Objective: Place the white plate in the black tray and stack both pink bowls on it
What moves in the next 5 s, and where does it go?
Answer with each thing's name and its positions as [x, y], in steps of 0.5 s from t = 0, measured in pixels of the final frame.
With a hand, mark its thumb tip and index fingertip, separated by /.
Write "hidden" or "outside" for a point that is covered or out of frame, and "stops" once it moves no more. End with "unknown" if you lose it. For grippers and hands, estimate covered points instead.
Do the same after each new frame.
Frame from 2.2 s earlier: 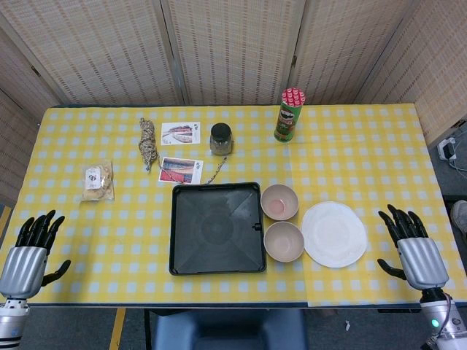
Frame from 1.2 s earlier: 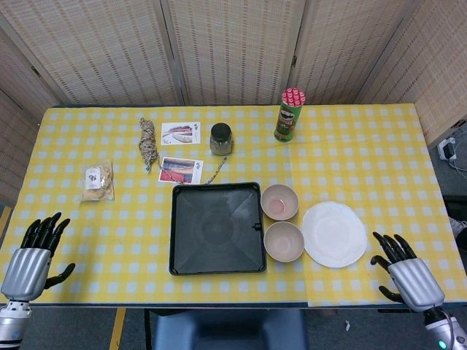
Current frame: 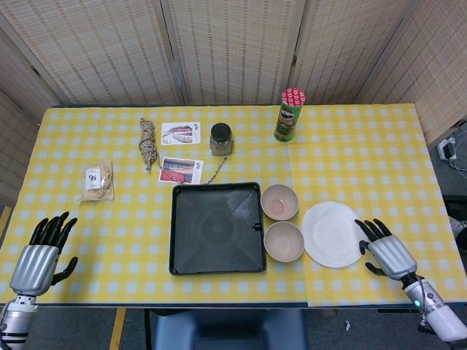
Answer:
white plate: [334, 234] [334, 234] [332, 231] [332, 225] [312, 223] [261, 228] [222, 230] [212, 226] stops
left robot hand: [76, 257]/[77, 218] [74, 258]/[74, 219] [70, 258]/[69, 218] [70, 259]/[68, 219] [67, 259]/[64, 219] [60, 258]/[56, 217] [52, 258]/[45, 217] [47, 257]/[39, 216] [47, 256]/[39, 215] [49, 256]/[41, 216] [52, 257]/[45, 216]
right robot hand: [366, 263]/[363, 254] [359, 260]/[356, 252] [354, 253]/[353, 249] [355, 246]/[355, 241] [338, 241]/[335, 235] [285, 239]/[278, 231] [244, 234]/[237, 227] [236, 232]/[223, 223] [236, 236]/[216, 220] [258, 245]/[237, 225] [297, 257]/[279, 238]

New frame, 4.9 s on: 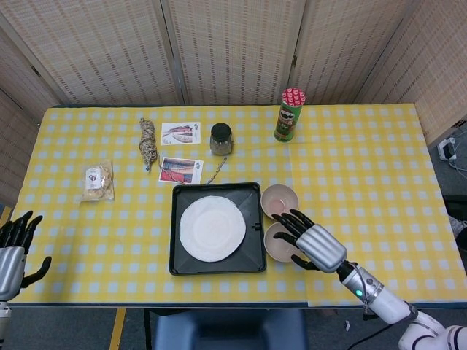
plain pink bowl: [284, 241] [284, 241] [284, 241] [284, 241] [284, 241] [282, 238] [266, 232] [236, 226] [215, 225] [209, 223] [208, 222]
left robot hand: [50, 257]/[42, 217] [61, 256]/[56, 216] [57, 256]/[52, 215] [55, 257]/[50, 216] [49, 255]/[44, 216] [49, 256]/[43, 217] [48, 255]/[42, 217] [44, 256]/[36, 216] [35, 255]/[25, 215] [28, 253]/[16, 213] [29, 254]/[18, 213]
right robot hand: [292, 256]/[274, 236] [316, 262]/[302, 245] [309, 263]/[299, 253] [304, 263]/[296, 254] [298, 260]/[293, 254] [294, 256]/[293, 253] [279, 250]/[278, 246] [251, 243]/[248, 239] [229, 240]/[226, 236] [226, 239]/[208, 222] [250, 230]/[231, 209]

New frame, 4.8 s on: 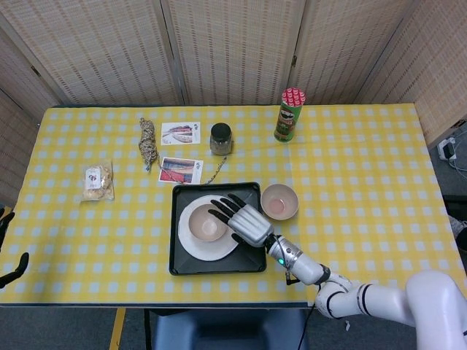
pink bowl with reddish centre: [279, 202] [279, 202] [279, 202] [279, 202] [279, 200] [263, 198] [231, 207] [209, 218] [209, 220] stops
left robot hand: [26, 254]/[14, 213] [34, 254]/[23, 214] [40, 254]/[31, 214] [40, 254]/[32, 214] [38, 254]/[30, 214] [39, 254]/[31, 215] [38, 255]/[29, 215] [35, 256]/[25, 215] [38, 257]/[29, 217] stops
right robot hand: [232, 235]/[209, 211] [278, 224]/[265, 207] [299, 219]/[292, 210] [299, 220]/[294, 212] [291, 217]/[289, 213] [276, 215]/[275, 212] [246, 224]/[244, 221] [225, 232]/[223, 229] [227, 232]/[223, 228] [239, 229]/[230, 218] [255, 225]/[240, 203]

